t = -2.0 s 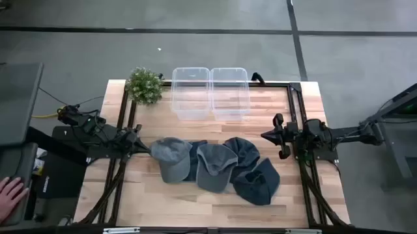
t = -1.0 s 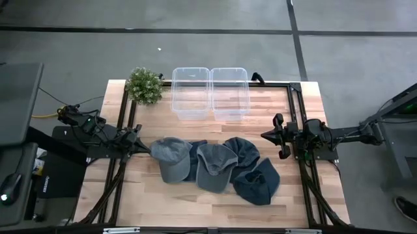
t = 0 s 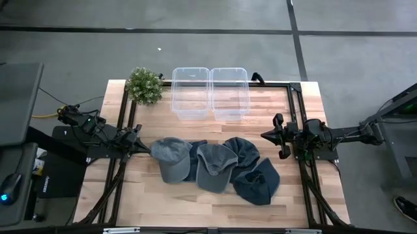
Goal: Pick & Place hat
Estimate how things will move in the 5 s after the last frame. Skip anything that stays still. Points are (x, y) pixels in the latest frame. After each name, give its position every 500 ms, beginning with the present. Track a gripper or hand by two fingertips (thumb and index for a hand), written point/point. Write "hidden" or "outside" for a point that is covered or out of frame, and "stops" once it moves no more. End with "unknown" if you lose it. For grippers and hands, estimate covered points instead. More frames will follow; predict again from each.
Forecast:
robot's right gripper: (260, 135)/(260, 135) (260, 135)/(260, 135) (260, 135)/(260, 135) (260, 135)/(260, 135) (260, 135)/(260, 135) (260, 137)/(260, 136) (260, 132)/(260, 132) (265, 128)/(265, 128) (262, 142)/(262, 142) (261, 148)/(260, 143) (263, 165)/(259, 153)

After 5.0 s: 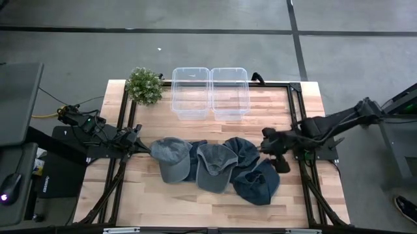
navy baseball cap: (257, 183) (257, 183) (257, 183) (258, 188) (258, 189) (258, 190) (258, 192) stops
robot's right gripper: (263, 165)/(259, 153) (262, 172)/(258, 158) (259, 182)/(254, 169) (257, 184)/(254, 170) (257, 189)/(255, 173) (256, 189)/(254, 173) (255, 191)/(253, 175) (254, 190)/(254, 174) (256, 190)/(256, 180) (258, 187)/(258, 182) (261, 188)/(261, 188)

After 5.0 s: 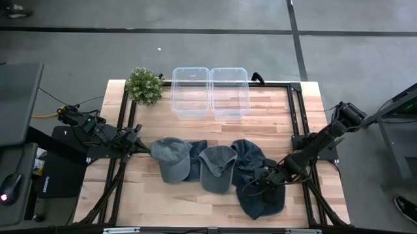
navy baseball cap: (260, 194) (259, 196) (261, 195) (243, 148) (242, 114) (239, 96) (234, 79) (226, 71) (228, 70) (227, 75) (228, 79)
robot's right gripper: (261, 188)/(261, 188) (260, 189)/(260, 188) (263, 186)/(263, 186) (252, 145)/(252, 144) (255, 113)/(256, 113) (250, 98)/(250, 98) (242, 82)/(243, 82) (235, 75)/(235, 74) (235, 75)/(236, 75) stops

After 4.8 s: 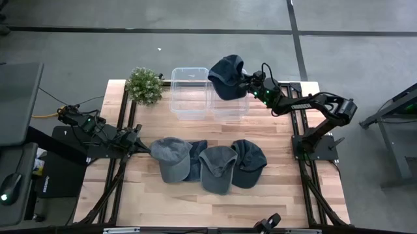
robot's right gripper: (235, 75)/(238, 73) (235, 76)/(242, 73) (236, 75)/(244, 71) (240, 72)/(249, 68) (239, 72)/(246, 68) (250, 65)/(256, 58) (246, 75)/(252, 65) (238, 90)/(242, 80) (240, 90)/(244, 80) (253, 104)/(253, 93) (266, 123)/(264, 111)

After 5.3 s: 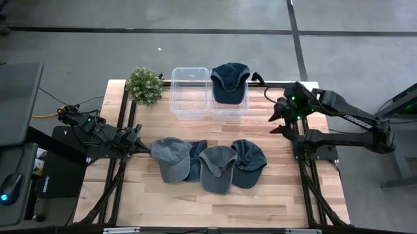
navy baseball cap: (247, 163) (247, 163) (247, 163) (247, 163) (247, 163) (247, 163) (247, 163) (247, 162) (248, 160) (252, 147) (260, 123)
robot's right gripper: (269, 133)/(268, 122) (267, 146)/(269, 138) (269, 152)/(275, 147) (264, 157)/(271, 154) (257, 156)/(265, 153) (251, 156)/(259, 153) (251, 155)/(257, 152) (254, 153)/(256, 152) (254, 149)/(254, 149) (262, 137)/(262, 137) (270, 121)/(270, 121)

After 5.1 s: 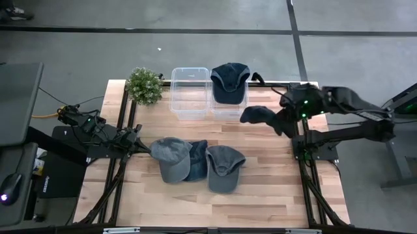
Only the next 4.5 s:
navy baseball cap: (262, 118) (250, 103) (234, 87) (228, 83) (228, 83) (227, 84) (227, 84) (229, 82) (230, 84) (230, 86)
hand on the right: outside outside outside outside outside (287, 233)/(300, 228) (288, 232)/(299, 219) (293, 227)/(298, 210) (290, 221)/(294, 206) (291, 217)/(293, 204)
robot's right gripper: (271, 118)/(271, 118) (262, 91)/(262, 91) (241, 71)/(241, 71) (232, 69)/(232, 69) (233, 73)/(233, 73) (231, 76)/(231, 76) (232, 74)/(232, 74) (242, 70)/(242, 70) (240, 76)/(240, 76) (239, 77)/(241, 74)

